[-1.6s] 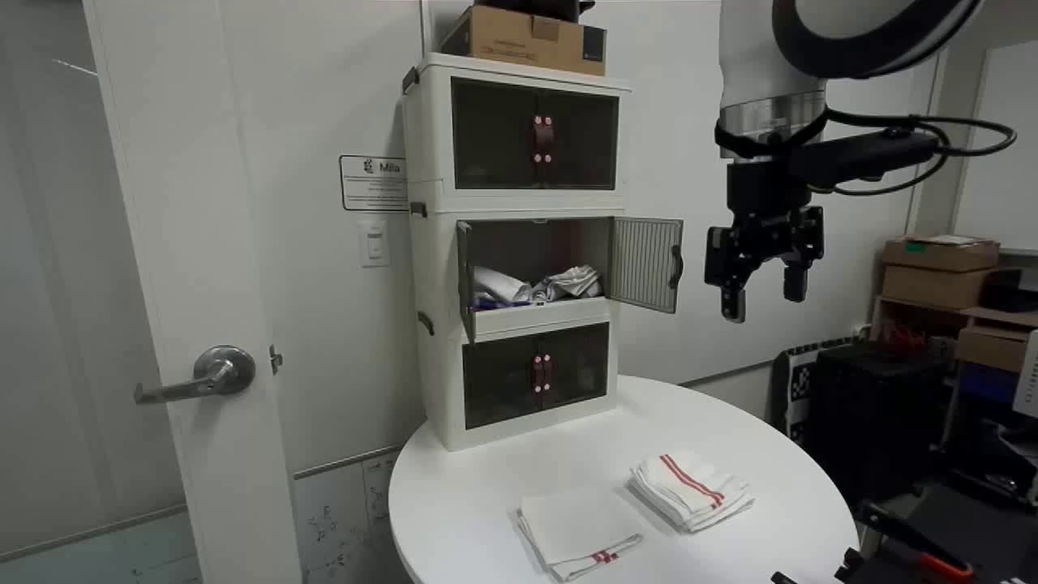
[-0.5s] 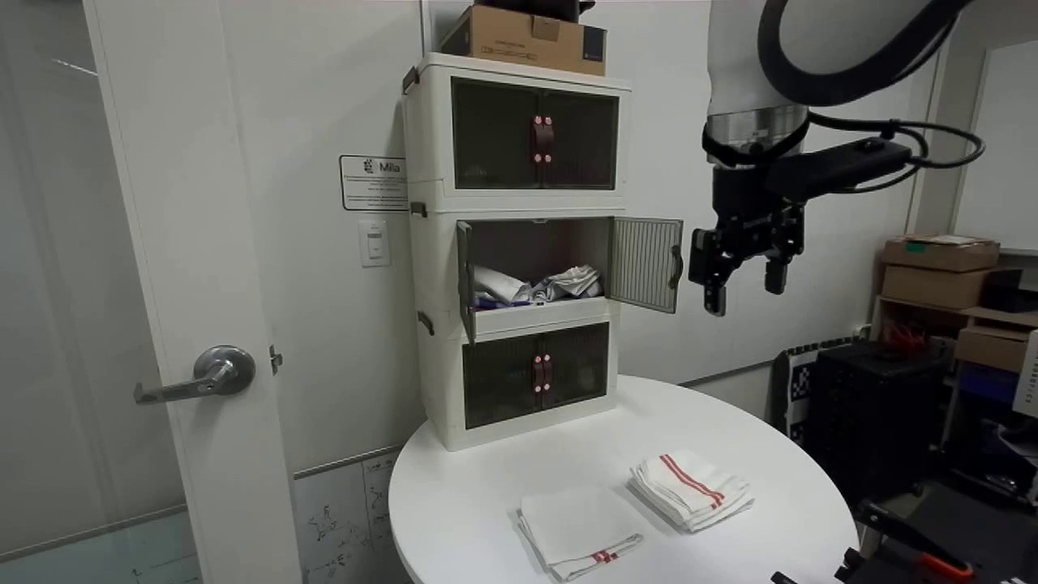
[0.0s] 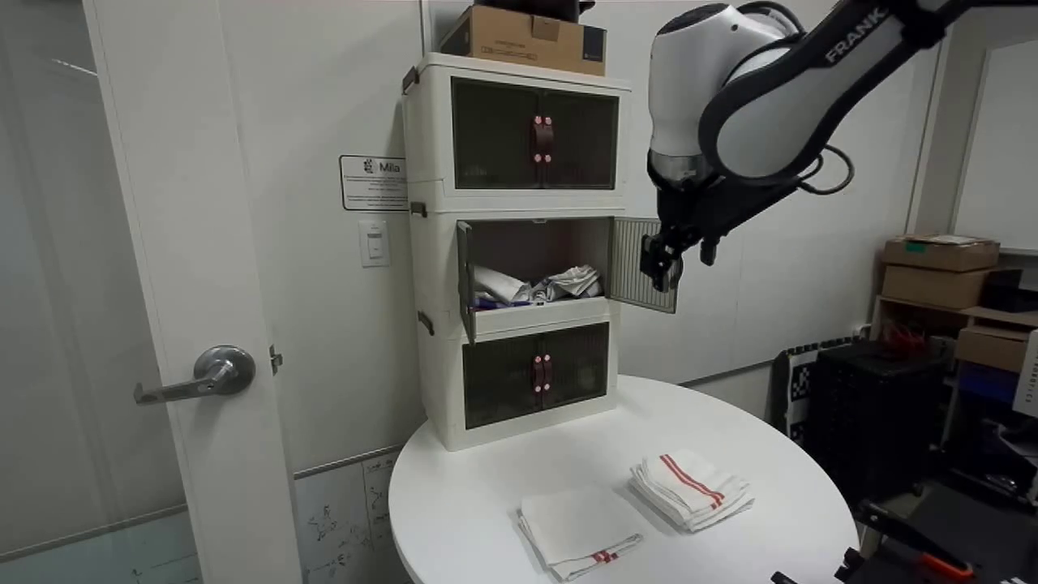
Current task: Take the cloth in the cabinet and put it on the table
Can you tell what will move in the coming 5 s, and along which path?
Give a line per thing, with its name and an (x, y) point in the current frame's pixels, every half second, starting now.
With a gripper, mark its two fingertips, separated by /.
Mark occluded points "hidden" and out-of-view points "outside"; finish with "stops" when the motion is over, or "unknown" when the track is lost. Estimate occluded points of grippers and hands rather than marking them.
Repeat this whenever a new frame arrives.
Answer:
gripper: (702, 262)/(661, 288) (639, 248)/(608, 275) (609, 264)/(582, 290) (591, 263)/(566, 291) (588, 263)/(564, 290) (589, 264)/(564, 292) (584, 256)/(563, 285) (579, 259)/(563, 288) (571, 258)/(559, 288) (566, 266)/(557, 296) (561, 278)/(557, 291)

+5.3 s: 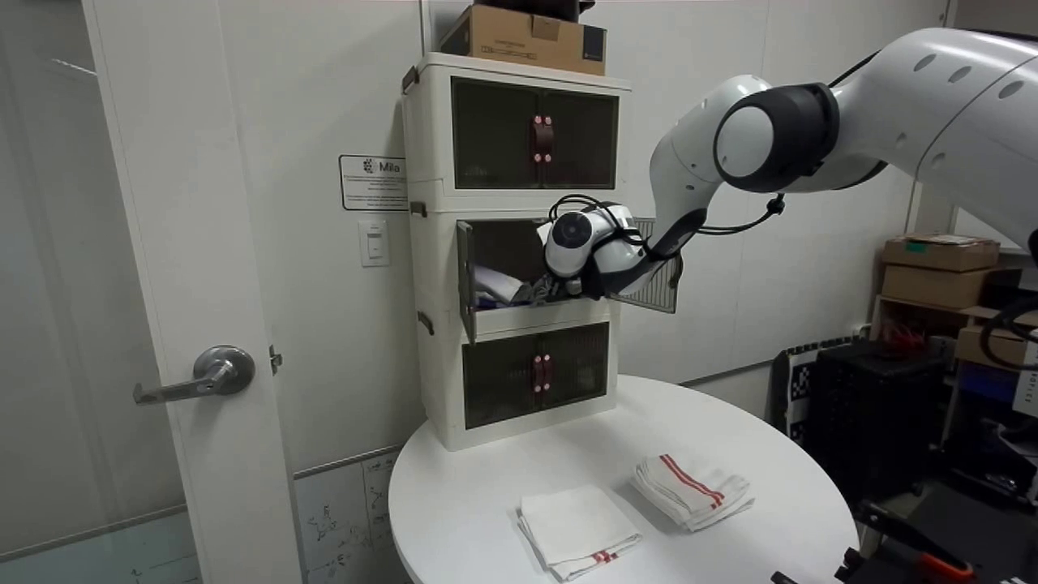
white cloth with blue stripe: (564, 284) (563, 281) (568, 284) (573, 290) (580, 310) (590, 339) (610, 358) (645, 373) (683, 389) (704, 400) (706, 411)
gripper: (559, 279)/(558, 283) (560, 275)/(558, 278) (566, 282)/(564, 284) (573, 288)/(570, 290) (577, 311)/(574, 313) (587, 338)/(584, 339) (609, 346)/(605, 347) (644, 362)/(640, 363) (684, 379)/(680, 380) (708, 387)/(704, 388) (702, 400)/(699, 401)

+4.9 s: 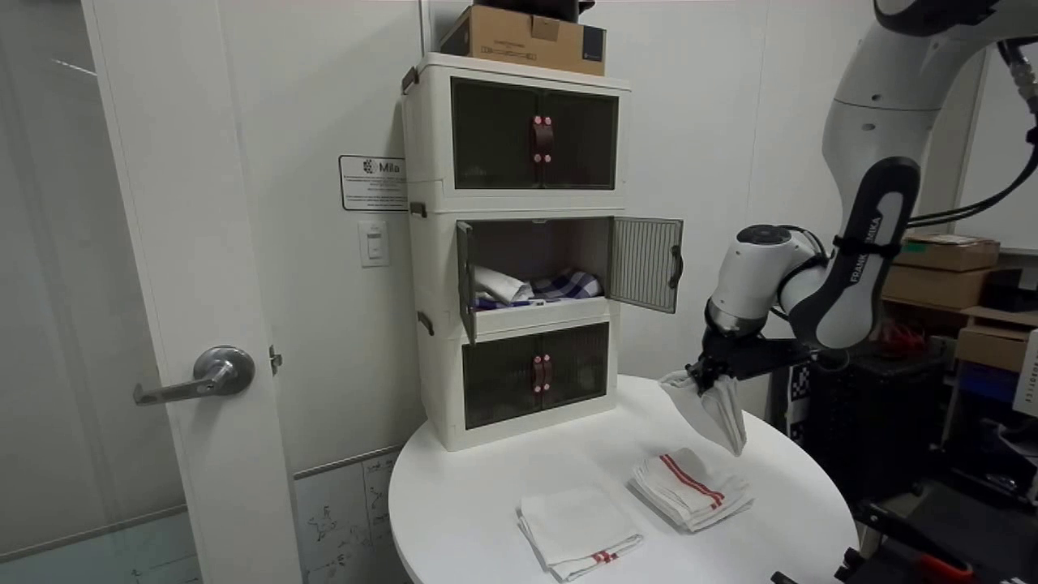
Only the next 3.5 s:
white cloth with blue stripe: (709, 409) (689, 424) (670, 438) (657, 449) stops
gripper: (706, 397)/(702, 398) (694, 425)/(691, 427) (661, 419)/(654, 425) (652, 404)/(632, 421) (635, 369)/(608, 384) (624, 332)/(593, 347) (613, 278)/(577, 287) (632, 241)/(592, 245)

